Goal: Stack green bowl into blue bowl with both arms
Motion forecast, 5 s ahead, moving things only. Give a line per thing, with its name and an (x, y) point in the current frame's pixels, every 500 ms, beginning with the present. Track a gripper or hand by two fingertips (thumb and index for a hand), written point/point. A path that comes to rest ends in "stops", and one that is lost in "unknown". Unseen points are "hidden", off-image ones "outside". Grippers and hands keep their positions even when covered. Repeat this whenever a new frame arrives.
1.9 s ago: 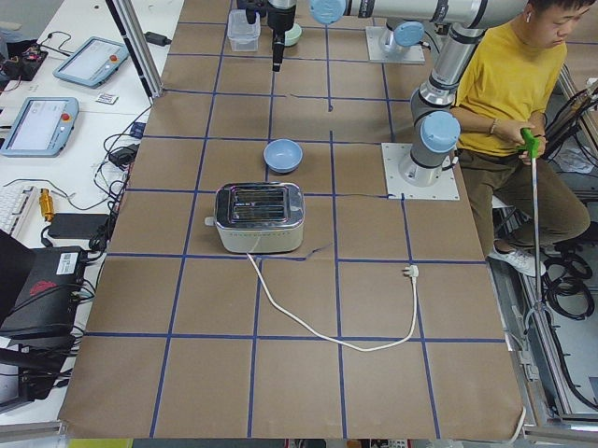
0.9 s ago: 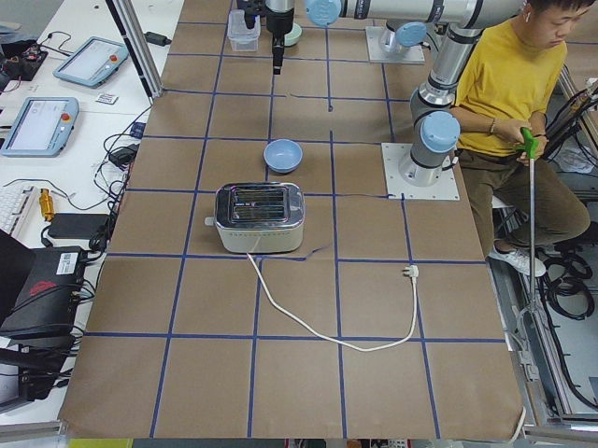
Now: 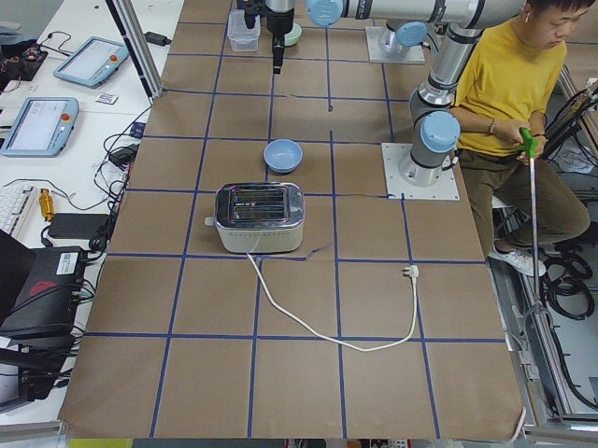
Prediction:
blue bowl: (283, 156) (283, 156) (283, 156) (283, 156) (283, 154) (282, 151) (279, 122) (275, 87) (269, 86) (264, 86) (260, 85)
robot's left gripper: (278, 74)/(279, 56) (278, 75)/(279, 57) (276, 102)/(278, 83) (280, 159)/(280, 138) (280, 179)/(281, 159) (281, 174)/(282, 168) (279, 144)/(279, 143) (276, 99)/(276, 98) (265, 96)/(265, 96) stops
robot's right gripper: outside outside outside outside outside outside outside outside outside stops

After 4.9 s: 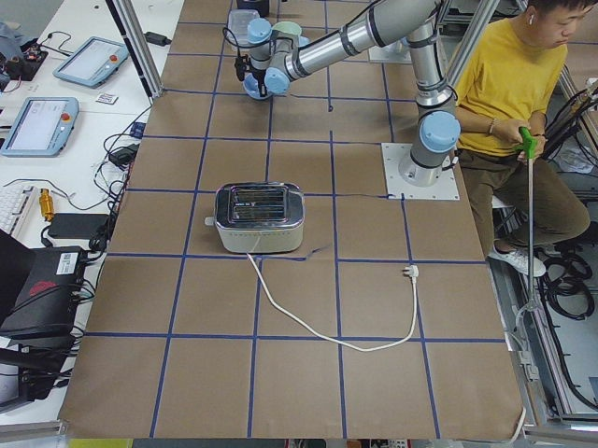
reacher tool with green handle: (531, 231) (529, 231) (527, 231) (523, 231) (523, 231) (523, 231) (525, 231) (535, 232) (545, 233) (538, 234) (537, 228)
hand on the left: (530, 125)/(524, 142) (529, 125)/(524, 142) (529, 125)/(523, 143) (528, 126)/(522, 144) (529, 126)/(522, 144) (529, 127)/(522, 144) (529, 127)/(522, 145) (525, 130)/(519, 150) (521, 134)/(515, 158) (516, 135)/(512, 157) (515, 134)/(512, 155)
hand on the right: (535, 144)/(520, 159) (535, 144)/(520, 159) (534, 145)/(519, 159) (533, 145)/(518, 160) (533, 145)/(518, 160) (533, 145)/(518, 160) (533, 146)/(518, 160) (530, 146)/(520, 160) (526, 148)/(523, 161) (521, 150)/(521, 162) (519, 154)/(521, 165)
robot's left gripper: (266, 96)/(266, 94) (260, 97)/(259, 85) (262, 95)/(266, 78) (273, 86)/(274, 68) (278, 80)/(277, 62) (279, 79)/(279, 61) stops
robot's right gripper: (287, 2)/outside (287, 3)/outside (287, 5)/outside (286, 5)/outside (282, 5)/outside (275, 2)/outside (280, 10)/outside (285, 33)/(286, 20) (291, 48)/(292, 36) (292, 46)/(293, 41) (286, 39)/(287, 38)

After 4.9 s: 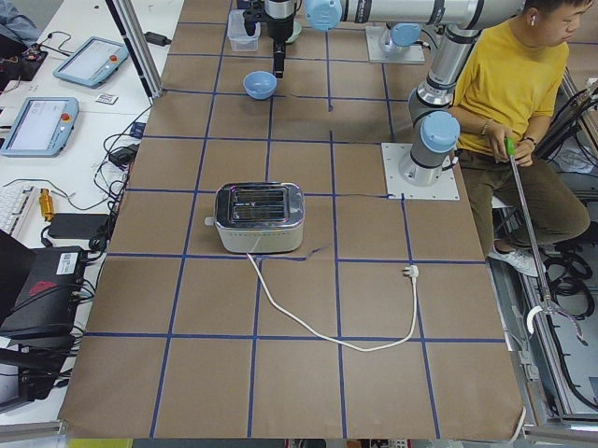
pale green bowl: (286, 32) hidden hidden (261, 60) (261, 70) (260, 81) stops
reacher tool with green handle: (531, 235) (581, 177) (590, 168) (591, 168) (591, 169) (591, 168) (589, 160) (587, 150) (586, 139) (592, 117) hidden
hand on the left: (512, 135)/(508, 157) (533, 128)/(538, 146) (546, 132)/(554, 150) (557, 137)/(565, 156) (558, 138)/(567, 158) (559, 138)/(569, 159) (552, 133)/(563, 151) (543, 126)/(554, 141) (540, 118)/(551, 131) (572, 107)/(581, 118) (594, 99)/(596, 113)
hand on the right: (517, 152)/(519, 163) (534, 166)/(539, 175) (536, 169)/(542, 177) (534, 171)/(541, 177) stops
robot's right gripper: (287, 39)/(288, 39) (277, 36)/(278, 35) (263, 46)/(264, 45) (258, 72)/(258, 71) (258, 82)/(258, 82) (259, 89)/(259, 89) (253, 87)/(259, 76) (250, 52)/(257, 37) (268, 15)/(272, 1) (293, 1)/outside outside

